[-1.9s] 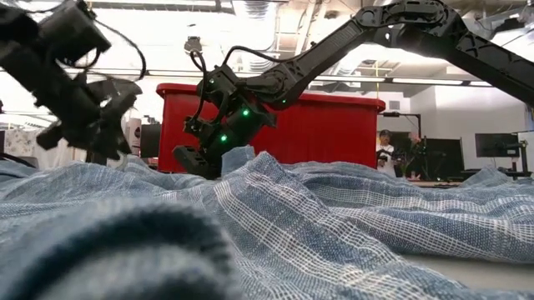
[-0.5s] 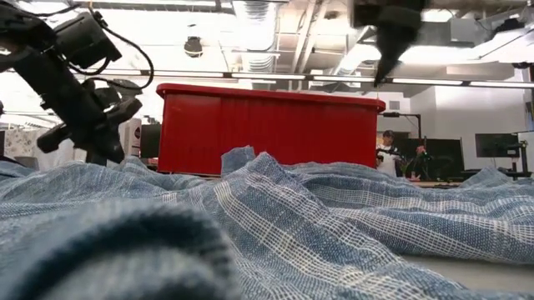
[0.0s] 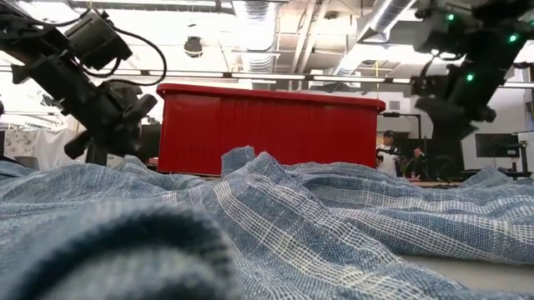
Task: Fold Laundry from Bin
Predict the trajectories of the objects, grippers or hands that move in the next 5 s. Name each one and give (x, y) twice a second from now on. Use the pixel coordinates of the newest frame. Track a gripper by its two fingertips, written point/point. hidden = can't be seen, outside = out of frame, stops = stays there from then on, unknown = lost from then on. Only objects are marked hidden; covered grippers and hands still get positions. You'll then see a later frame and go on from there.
blue plaid cloth: (250, 227) (249, 227) (245, 227) (225, 223) (217, 222) stops
left gripper: (101, 172)/(140, 161) (108, 182)/(148, 175) (110, 185)/(149, 180) (81, 185)/(119, 178) (80, 183)/(118, 178) (80, 183)/(119, 178) (82, 183)/(119, 178) (82, 183)/(120, 178) (82, 183)/(120, 178) (100, 182)/(130, 177) (137, 178)/(152, 174)
right gripper: (437, 172)/(447, 171) (434, 192)/(445, 190) (434, 197)/(446, 196) (411, 189)/(423, 189) (402, 166)/(409, 167) (401, 182)/(408, 182) (374, 166)/(381, 166) (394, 172)/(401, 172) (425, 183)/(434, 183) (433, 187)/(442, 188) (411, 183)/(420, 184)

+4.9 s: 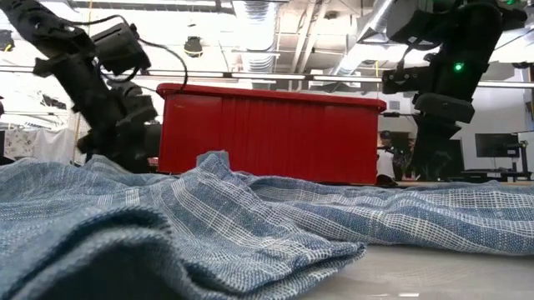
left gripper: (133, 181)/(150, 176) (149, 169)/(160, 167) (161, 164)/(168, 163) (157, 182)/(164, 180) (156, 182)/(162, 180) (143, 173)/(149, 171) (141, 171)/(147, 170) (135, 175)/(142, 174) (127, 180)/(134, 178) (134, 175)/(141, 173) (190, 152)/(197, 151)
right gripper: (410, 182)/(419, 183) (416, 187)/(426, 187) (421, 191)/(432, 191) (420, 191)/(431, 191) (420, 191)/(431, 191) (420, 191)/(431, 191) (420, 190)/(431, 190) (421, 190)/(431, 190) (421, 190)/(431, 190) (421, 190)/(431, 190) (411, 184)/(421, 185)

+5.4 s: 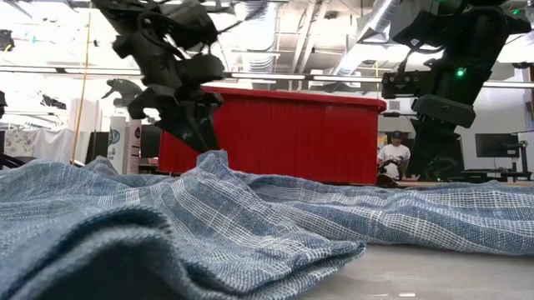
left gripper: (204, 154)/(219, 153) (188, 174)/(211, 170) (191, 175)/(201, 172) (197, 167)/(204, 165) (199, 164)/(213, 161) (199, 163)/(227, 162) (200, 166)/(227, 167) (196, 175)/(216, 173) (198, 167)/(204, 166) (184, 153)/(190, 152) (169, 137)/(174, 136)
right gripper: (410, 184)/(420, 185) (410, 184)/(420, 185) (410, 184)/(420, 185) (410, 184)/(420, 185) (410, 184)/(420, 185) (410, 184)/(420, 185) (411, 185)/(421, 185) (415, 185)/(425, 186) (414, 185)/(424, 185) (408, 180)/(418, 181) (385, 164)/(391, 165)

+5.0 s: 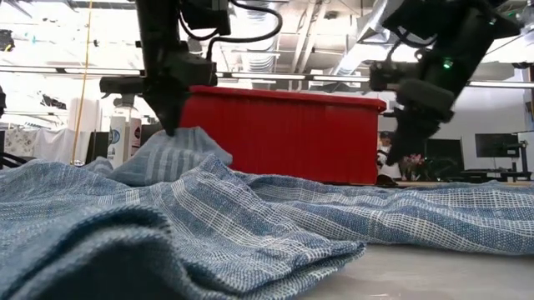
left gripper: (169, 137)/(174, 136) (167, 141)/(172, 140) (172, 147)/(178, 146) (169, 152)/(178, 150) (161, 154)/(171, 151) (111, 165)/(118, 163) (111, 166)/(117, 165) (112, 161)/(116, 160) (107, 165)/(100, 167) (108, 170)/(99, 172) (102, 179)/(95, 176)
right gripper: (385, 164)/(391, 165) (338, 135)/(343, 138) (320, 122)/(325, 125) (317, 119)/(322, 123) (314, 115)/(319, 119) (318, 119)/(323, 123) (319, 122)/(324, 125) (321, 123)/(326, 127) (323, 125)/(328, 129) (324, 127)/(329, 130) (314, 126)/(319, 130)

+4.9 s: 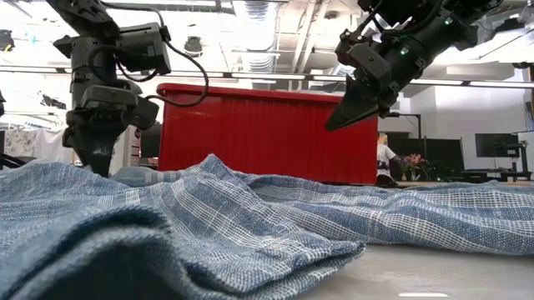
left gripper: (103, 181)/(96, 178) (98, 170)/(94, 168) (95, 166)/(91, 164) (93, 165)/(88, 163) (84, 163)/(79, 162) (82, 152)/(77, 150) (92, 122)/(87, 120) (118, 126)/(121, 123) (132, 140)/(139, 136) (122, 165)/(134, 162) (112, 181)/(126, 179)
right gripper: (325, 127)/(330, 132) (271, 119)/(277, 123) (237, 138)/(245, 141) (215, 174)/(229, 176) (225, 184)/(239, 185) stops

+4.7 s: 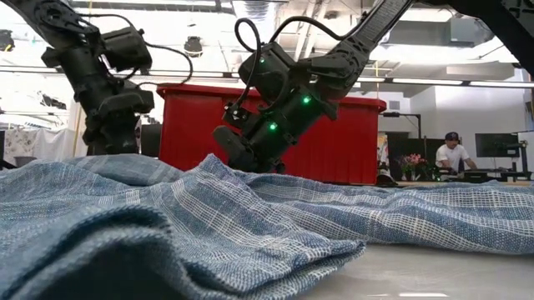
left gripper: (117, 176)/(130, 173) (115, 177)/(127, 175) (131, 153)/(137, 150) (124, 157)/(130, 154) (112, 168)/(119, 166) (100, 180)/(108, 178) (124, 169)/(130, 167) (132, 160)/(137, 158) (139, 151)/(145, 149) (138, 156)/(144, 154) (121, 157)/(128, 155)

